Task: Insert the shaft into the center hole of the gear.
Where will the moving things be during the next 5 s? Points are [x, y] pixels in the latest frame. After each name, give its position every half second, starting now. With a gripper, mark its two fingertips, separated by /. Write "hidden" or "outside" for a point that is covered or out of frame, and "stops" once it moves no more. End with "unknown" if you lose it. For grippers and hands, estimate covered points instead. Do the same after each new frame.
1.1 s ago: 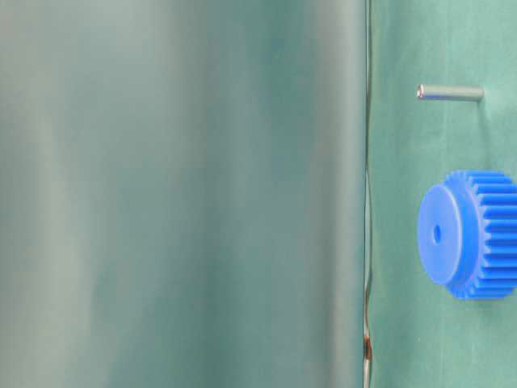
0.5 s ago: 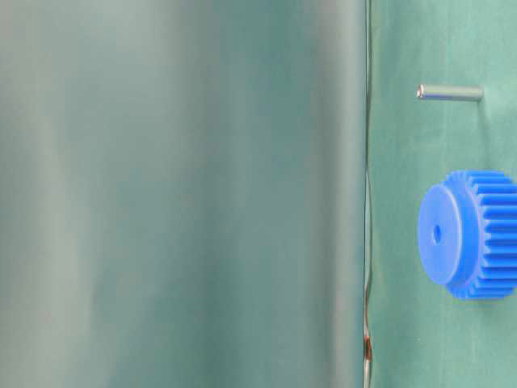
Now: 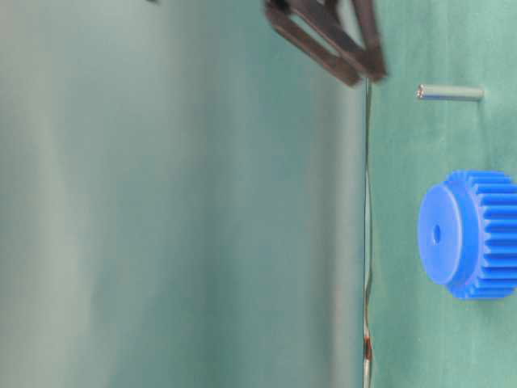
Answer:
silver metal shaft: [450, 93] [450, 93] [450, 93] [432, 109] [388, 148] [371, 188] [394, 230] [403, 231] [407, 233] [409, 236] [405, 236]
black robot gripper: [380, 79]/[355, 84] [401, 87]/[382, 90] [422, 95]/[409, 96] [416, 114]/[407, 115] [369, 153]/[362, 152] [351, 193]/[345, 192] [373, 237]/[368, 235] [384, 240]/[377, 239] [388, 243]/[382, 241] [390, 246]/[383, 244] [385, 246]/[379, 246]

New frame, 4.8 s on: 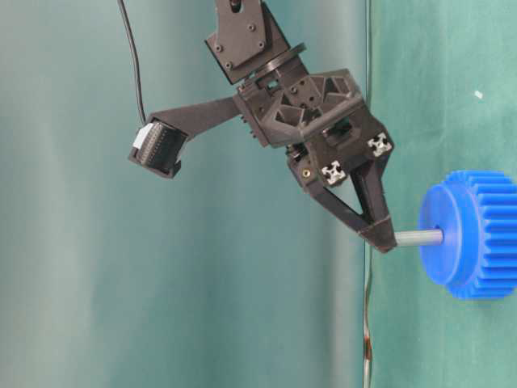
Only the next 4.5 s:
silver metal shaft: [410, 238] [397, 232] hidden hidden hidden [454, 237] stops
black robot gripper: [390, 250]/[384, 247] [378, 242]/[372, 243] [410, 241]/[403, 242] [432, 243]/[425, 242] [415, 253]/[403, 247] [358, 240]/[347, 234] [260, 167]/[253, 167] [220, 79]/[213, 84] [217, 47]/[212, 59] [217, 47]/[212, 59]

